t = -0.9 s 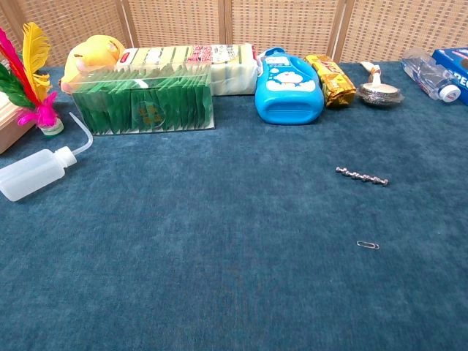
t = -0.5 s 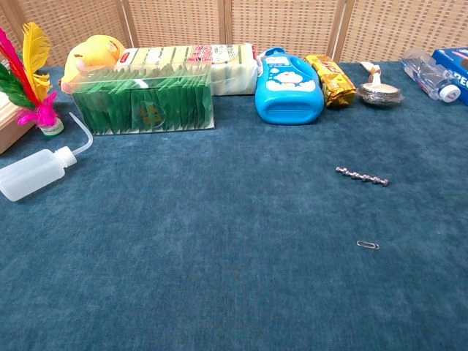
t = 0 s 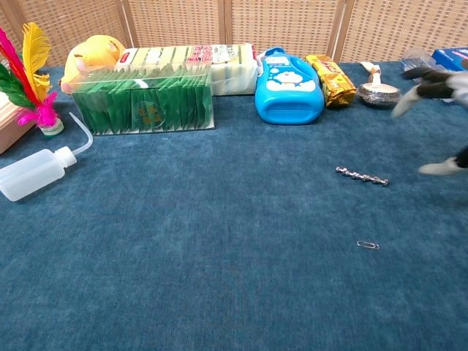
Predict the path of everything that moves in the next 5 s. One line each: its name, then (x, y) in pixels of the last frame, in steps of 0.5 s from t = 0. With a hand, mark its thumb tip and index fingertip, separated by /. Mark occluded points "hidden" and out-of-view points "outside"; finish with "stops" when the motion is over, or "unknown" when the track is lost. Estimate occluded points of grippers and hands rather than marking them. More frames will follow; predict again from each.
silver metal bead rod: (362, 176) (362, 176) (362, 176) (362, 176) (362, 176) (362, 176) (364, 177) (362, 178) (357, 172) (344, 158) (339, 151)
five-fingered robot hand: (420, 170)/(395, 114) (374, 179)/(364, 142) (348, 182)/(345, 156) (342, 177)/(340, 156) (341, 176)/(340, 159) (341, 177)/(342, 163) (343, 176)/(346, 166) (342, 175)/(345, 165) (338, 166)/(340, 156) (327, 148)/(330, 137) (325, 136)/(329, 125)

